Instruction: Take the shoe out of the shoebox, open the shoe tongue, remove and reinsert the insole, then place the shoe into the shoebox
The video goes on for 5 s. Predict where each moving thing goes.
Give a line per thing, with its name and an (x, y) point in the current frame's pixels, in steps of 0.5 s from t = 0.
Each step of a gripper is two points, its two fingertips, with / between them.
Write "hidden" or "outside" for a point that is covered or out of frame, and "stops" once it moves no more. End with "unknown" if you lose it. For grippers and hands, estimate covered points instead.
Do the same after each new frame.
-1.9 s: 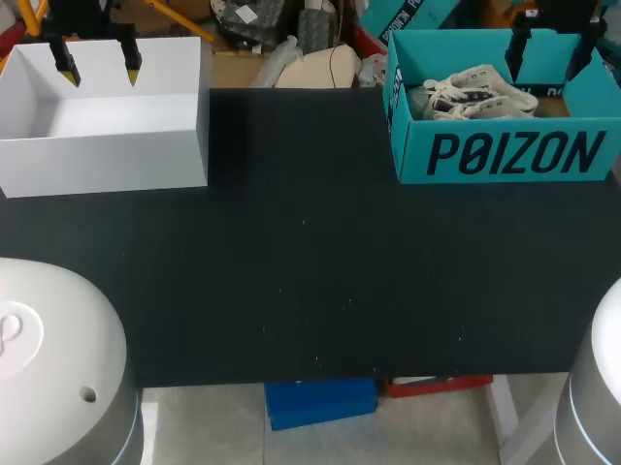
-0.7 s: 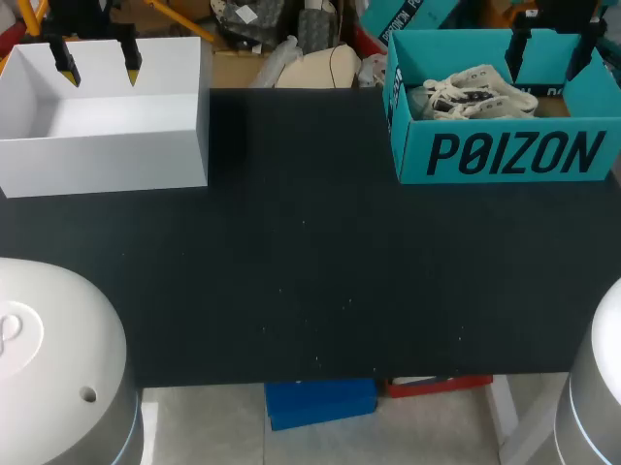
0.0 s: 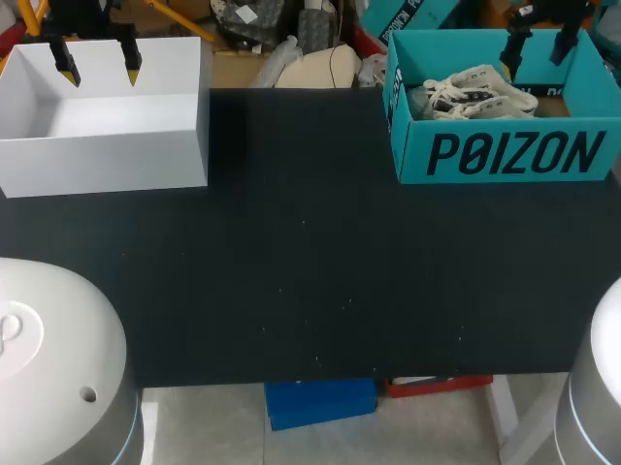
robot's right gripper: (509, 78)/(550, 65) (518, 87)/(539, 61) (521, 88)/(540, 61) (521, 88)/(540, 61) (526, 90)/(542, 61) (520, 79)/(522, 60) (513, 90)/(511, 79) (502, 105)/(499, 96) (499, 109)/(497, 103) (488, 124)/(486, 118) (485, 132)/(483, 125)

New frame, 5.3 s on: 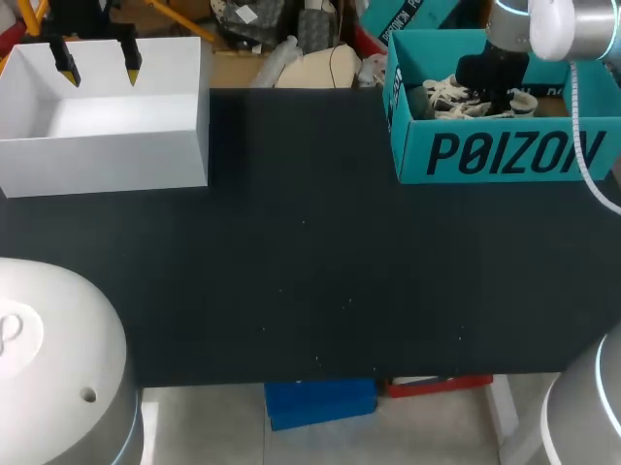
black and white canvas shoe: (489, 128) (491, 128) (501, 116) (510, 75) (470, 58) (403, 98) (371, 165) (344, 219) (340, 225) (336, 232) (336, 232)
robot's right gripper: (484, 130)/(482, 123) (482, 130)/(482, 130) (497, 109)/(496, 108) (517, 63)/(517, 62) (472, 25)/(472, 24) (381, 97)/(381, 97) (350, 178)/(350, 178) (343, 204)/(343, 204) (336, 216)/(336, 216) (334, 209)/(334, 197) (375, 189)/(360, 157)

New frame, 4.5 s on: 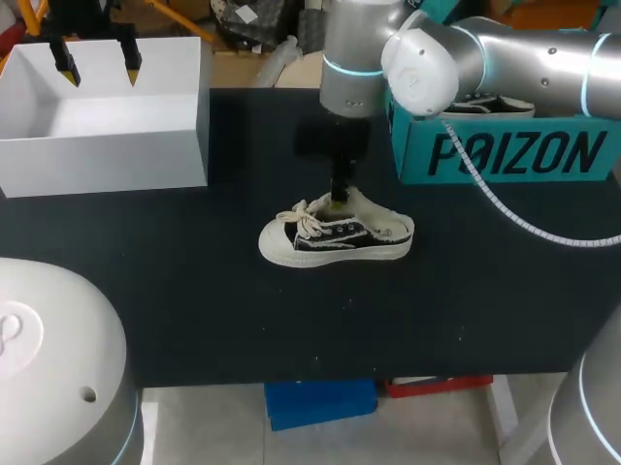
robot's right gripper: (334, 209)/(334, 197) (375, 189)/(360, 157) (391, 193)/(376, 159) (391, 193)/(377, 159) (402, 202)/(389, 166) (402, 239)/(397, 201) (399, 248)/(394, 211) (388, 250)/(383, 215) (386, 258)/(380, 223) stops

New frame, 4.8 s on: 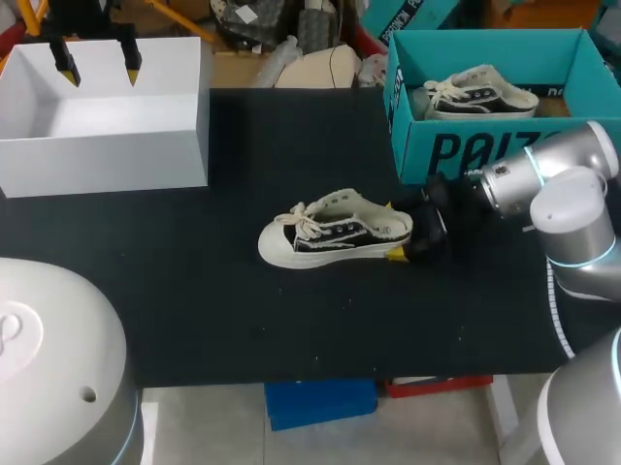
robot's left gripper: (79, 82)/(130, 82) (79, 82)/(130, 82) (79, 76)/(130, 74) (134, 96)/(188, 93) (139, 104)/(193, 103) (182, 131)/(234, 122) (236, 165)/(289, 163) (285, 196)/(335, 197) (314, 210)/(359, 216) (331, 218)/(372, 227) (321, 214)/(357, 228)

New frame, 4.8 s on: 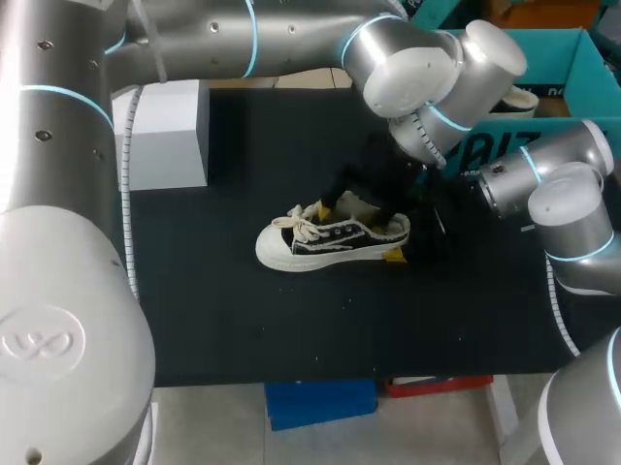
robot's left gripper: (322, 216)/(361, 230) (333, 216)/(352, 224) (343, 209)/(344, 210) (326, 189)/(327, 189) (291, 191)/(292, 191) (259, 199)/(273, 201) (226, 204)/(271, 212) (215, 191)/(263, 205) (246, 166)/(269, 179) (271, 175)/(271, 175) (286, 175)/(286, 175)

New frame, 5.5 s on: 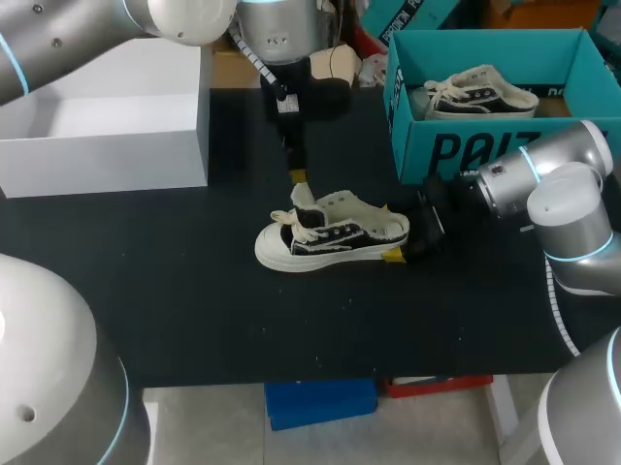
robot's left gripper: (303, 183)/(303, 183) (306, 186)/(306, 186) (334, 200)/(334, 200) (346, 199)/(346, 199) (356, 210)/(356, 210) (355, 211)/(355, 211) (352, 224)/(352, 224) (360, 234)/(360, 234) (361, 249)/(361, 249) (363, 253)/(363, 253) (363, 247)/(365, 254)

